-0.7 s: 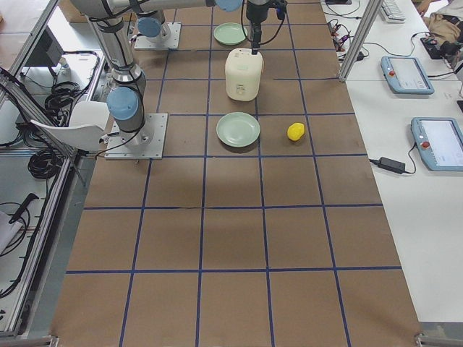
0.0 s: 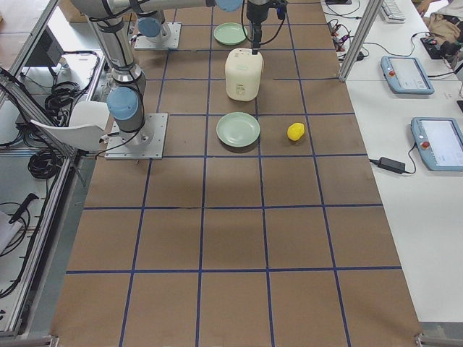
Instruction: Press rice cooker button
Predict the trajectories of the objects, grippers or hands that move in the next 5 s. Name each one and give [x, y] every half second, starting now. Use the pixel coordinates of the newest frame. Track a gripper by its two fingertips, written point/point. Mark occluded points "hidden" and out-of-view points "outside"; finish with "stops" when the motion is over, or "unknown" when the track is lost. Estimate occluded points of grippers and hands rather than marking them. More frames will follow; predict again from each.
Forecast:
black robot gripper: [255, 54]/[255, 53] [255, 54]/[255, 52] [253, 53]/[253, 51] [250, 51]/[250, 50] [247, 50]/[247, 48] [245, 53]/[245, 52] [243, 60]/[243, 58] [242, 64]/[242, 63] [242, 65]/[242, 64] stops

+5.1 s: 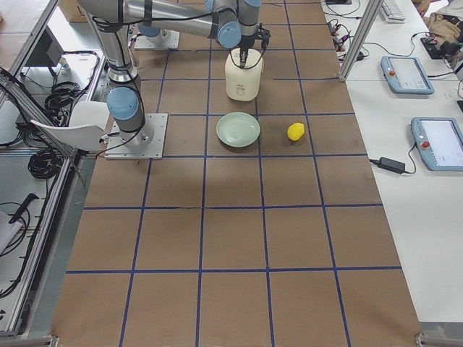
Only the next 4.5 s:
cream rice cooker: [244, 74] [244, 74] [244, 73] [244, 69] [245, 65] stops
black robot gripper: [242, 69]/[242, 67] [242, 67]/[242, 66] [250, 55]/[250, 53] [252, 53]/[252, 51] [253, 54]/[253, 52] stops

